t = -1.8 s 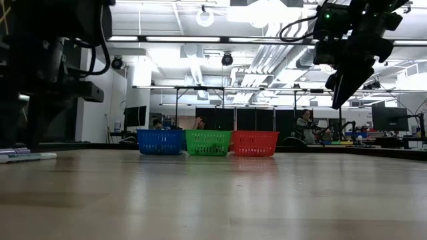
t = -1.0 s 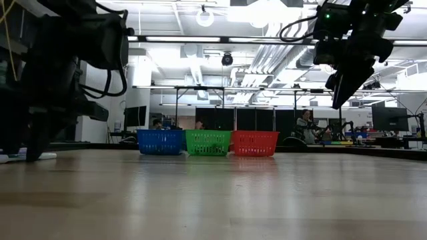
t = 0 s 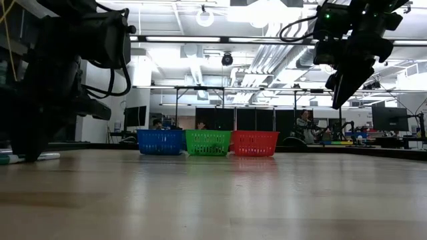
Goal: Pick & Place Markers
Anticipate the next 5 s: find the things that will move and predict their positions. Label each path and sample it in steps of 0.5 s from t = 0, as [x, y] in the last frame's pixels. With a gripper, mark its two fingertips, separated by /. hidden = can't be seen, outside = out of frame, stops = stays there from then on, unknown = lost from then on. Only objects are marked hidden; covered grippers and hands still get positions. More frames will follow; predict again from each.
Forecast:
green-capped white marker: [27, 158] [27, 158] [52, 142] [151, 107] [181, 98] [206, 109] [210, 119] [203, 125] [200, 128] [199, 129] [201, 141]
robot's left gripper: [9, 170]/[16, 171] [16, 167]/[20, 168] [63, 145]/[66, 144] [156, 108]/[159, 107] [184, 94]/[186, 93] [204, 109]/[205, 108] [207, 118]/[208, 118] [202, 125]/[204, 125] stops

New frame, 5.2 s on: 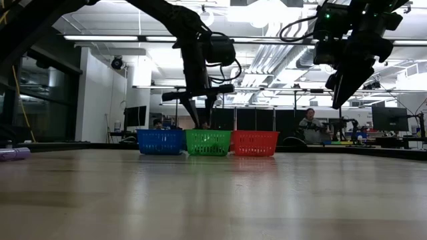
purple marker: [8, 155] [8, 155] [8, 155] [8, 155] [8, 155] [8, 155] [9, 155] [9, 155] [12, 155] [23, 157] [25, 157]
robot's left gripper: [199, 126]/[208, 125] [197, 114]/[208, 113] [179, 106]/[190, 107] [159, 90]/[171, 94] [89, 95]/[105, 99] [7, 136]/[33, 142] outside/[14, 141] outside/[6, 162] outside outside outside/[4, 185]

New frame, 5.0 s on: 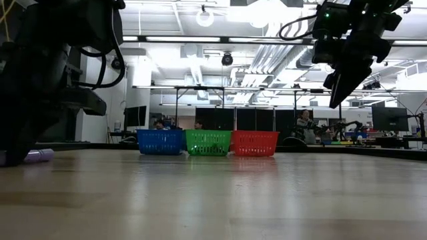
purple marker: [25, 157] [25, 157] [62, 155] [120, 135] [174, 103] [182, 104] [159, 117] [160, 126] [160, 136] [160, 144] [159, 147]
robot's left gripper: outside/[4, 185] outside/[8, 183] [55, 162]/[64, 162] [119, 144]/[126, 143] [175, 109]/[180, 107] [183, 108]/[187, 106] [159, 117]/[163, 116] [160, 131]/[164, 130] [157, 135]/[169, 133] [161, 123]/[172, 122] [155, 106]/[166, 105]
robot's right gripper: [335, 105]/[332, 108] [335, 105]/[332, 108] [334, 105]/[332, 108] [334, 105]/[332, 108] [335, 105]/[332, 108] [335, 105]/[332, 108] [335, 105]/[332, 108] [334, 106]/[331, 109] [335, 106]/[332, 109] [334, 78]/[332, 81] [362, 25]/[355, 31]

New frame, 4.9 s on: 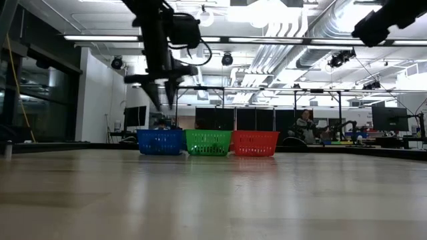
robot's left gripper: [161, 111]/[171, 110] [134, 94]/[147, 92] [122, 86]/[136, 82] [109, 86]/[123, 84] [72, 85]/[87, 84] [34, 106]/[50, 106] [55, 116]/[55, 116] [90, 128]/[90, 128] [28, 136]/[28, 136] outside outside
robot's right gripper: [357, 31]/[351, 37] [371, 8]/[363, 16] [347, 19]/[339, 28] [351, 53]/[347, 58] [343, 73]/[340, 75] stops

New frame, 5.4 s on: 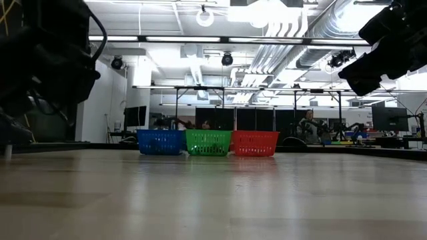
brown-capped white marker: hidden hidden hidden hidden hidden [43, 158] [136, 158] [140, 161] [146, 164] [156, 166] [161, 167]
robot's left gripper: outside outside outside outside outside [16, 152]/[16, 152] [83, 130]/[101, 130] [144, 143]/[159, 139] [141, 145]/[151, 141] [156, 178]/[173, 185] [150, 183]/[172, 191]

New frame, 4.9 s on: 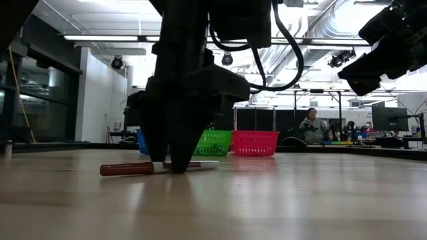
brown-capped white marker: [161, 167] [161, 167] [162, 168] [164, 168] [174, 164] [210, 142] [218, 107] [210, 112] [209, 119] [203, 130] [202, 136]
robot's left gripper: [151, 183]/[172, 191] [145, 183]/[164, 189] [162, 194]/[164, 194] [168, 193]/[170, 193] [196, 164]/[198, 164] [221, 142]/[223, 141] [219, 107]/[220, 106] [211, 111]/[212, 110] [209, 121]/[210, 120] [203, 127]/[205, 127] [198, 134]/[200, 134]

